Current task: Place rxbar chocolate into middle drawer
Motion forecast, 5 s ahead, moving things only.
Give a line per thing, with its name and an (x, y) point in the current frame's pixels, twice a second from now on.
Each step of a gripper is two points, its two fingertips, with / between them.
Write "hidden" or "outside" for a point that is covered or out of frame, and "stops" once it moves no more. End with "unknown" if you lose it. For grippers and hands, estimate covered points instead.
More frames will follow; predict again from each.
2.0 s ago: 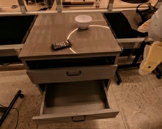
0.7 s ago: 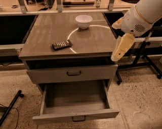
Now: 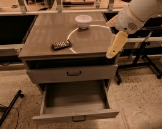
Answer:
robot gripper with yellow fingers: (109, 57)/(107, 24) (94, 54)/(92, 25) (89, 53)/(87, 25) (83, 50)/(79, 23) (76, 50)/(71, 24) (75, 50)/(69, 25) (73, 51)/(67, 27) (69, 52)/(64, 29) (67, 53)/(62, 31) (65, 52)/(61, 35) (63, 51)/(60, 40)

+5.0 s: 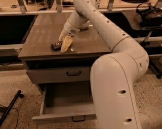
dark chocolate RXBAR: (62, 45) (61, 45) (62, 43) (64, 43) (68, 47) (72, 51) (74, 55) (75, 65) (75, 76) (75, 80) (75, 85)
robot gripper with yellow fingers: (63, 51)/(60, 40) (61, 49)/(59, 41) (62, 46)/(60, 39) (63, 46)/(61, 39) (67, 51)/(66, 43) (71, 55)/(70, 47) (72, 59)/(72, 50) (73, 69)/(73, 59) (73, 80)/(73, 71) (73, 84)/(73, 75) (74, 89)/(74, 80)

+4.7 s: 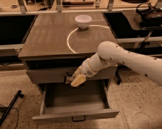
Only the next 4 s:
dark chocolate RXBAR: (75, 81) (76, 86) (77, 92) (78, 97) (78, 99) (78, 99) (77, 98) (77, 99) (77, 103)
robot gripper with yellow fingers: (73, 85)/(73, 76) (74, 90)/(75, 82) (75, 96)/(76, 88) (76, 100)/(77, 93) (77, 102)/(78, 95) (76, 102)/(78, 95) (76, 101)/(77, 95) (76, 102)/(79, 93) (76, 104)/(85, 88)

